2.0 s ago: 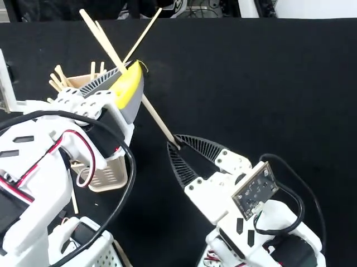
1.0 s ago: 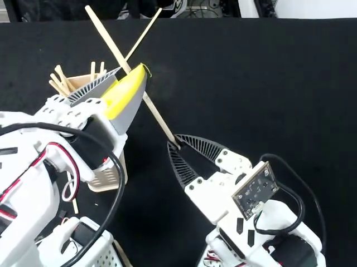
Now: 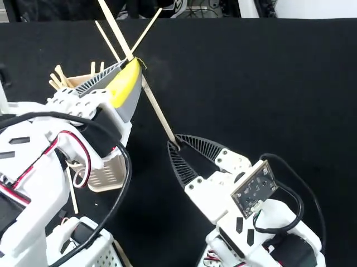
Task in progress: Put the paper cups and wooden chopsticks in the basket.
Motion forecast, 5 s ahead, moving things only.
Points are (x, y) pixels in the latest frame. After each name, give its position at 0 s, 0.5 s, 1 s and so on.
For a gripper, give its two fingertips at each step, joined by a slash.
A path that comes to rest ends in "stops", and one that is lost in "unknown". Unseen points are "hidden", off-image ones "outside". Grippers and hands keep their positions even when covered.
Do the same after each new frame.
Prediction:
wooden chopstick: (139, 72) (139, 72) (175, 100) (170, 122) (170, 122) (170, 122) (163, 114) (151, 100) (146, 105) (153, 137) (155, 131)
left gripper: (127, 59)/(137, 57) (127, 60)/(136, 58) (129, 63)/(137, 62) (71, 70)/(84, 69) outside outside outside outside (31, 102)/(39, 98) (110, 108)/(137, 110) (120, 107)/(148, 108)
right gripper: (168, 141)/(175, 135) (168, 141)/(175, 135) (169, 140)/(181, 126) (181, 126)/(190, 118) (174, 114)/(189, 111) (166, 122)/(176, 120) (163, 127)/(169, 125) (159, 128)/(165, 126) (158, 135)/(164, 131) (158, 149)/(165, 144) (157, 143)/(165, 138)

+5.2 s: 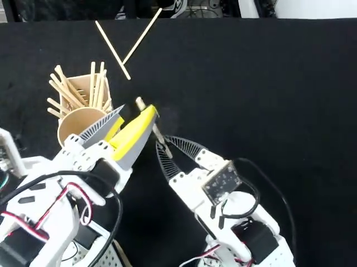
wooden chopstick: (155, 128) (139, 132) (141, 129) (141, 126) (140, 125) (139, 124) (86, 87) (59, 57) (78, 71) (90, 86) (90, 86)
left gripper: (124, 105)/(153, 105) (124, 104)/(135, 104) (123, 106)/(134, 106) (121, 108)/(132, 108) (117, 109)/(129, 109) (113, 110)/(126, 110) (64, 76)/(78, 74) (42, 41)/(53, 38) (52, 37)/(81, 34) (29, 66)/(53, 62) (15, 102)/(27, 97)
right gripper: (157, 141)/(163, 136) (148, 145)/(155, 139) (150, 143)/(156, 137) (151, 141)/(157, 135) (151, 142)/(160, 133) (152, 143)/(162, 132) (153, 148)/(162, 136) (153, 151)/(162, 139) (153, 151)/(162, 139) (157, 147)/(166, 135) (161, 144)/(171, 132)

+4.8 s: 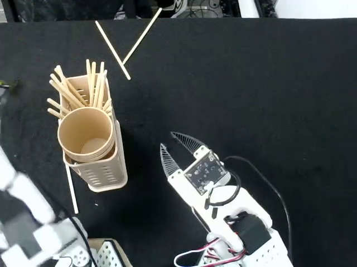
wooden chopstick: (90, 86) (90, 86) (90, 86) (90, 86) (90, 86) (90, 86) (90, 86) (84, 86) (76, 88) stops
wooden chopstick: (68, 166) (68, 166) (68, 167) (59, 155) (12, 87) (37, 48) (102, 96) (104, 99) (106, 95) stops
stack of paper cups: (86, 135) (86, 135) (86, 135) (86, 135) (86, 135) (86, 135) (86, 135) (86, 135) (93, 133) stops
left gripper: (0, 89)/(6, 85) (35, 116)/(50, 111) (50, 124)/(58, 121) (46, 127)/(51, 125) outside outside (24, 41)/(34, 39) (20, 86)/(44, 78) (34, 141)/(45, 138) (39, 156)/(47, 154) (43, 162)/(49, 160)
right gripper: (161, 144)/(171, 132) (161, 143)/(170, 132) (160, 143)/(169, 132) (160, 143)/(169, 132) (160, 143)/(169, 132) (160, 144)/(169, 132) (162, 143)/(171, 132) (192, 127)/(199, 123) (215, 153)/(221, 151) (223, 163)/(229, 161) (227, 169)/(233, 167)

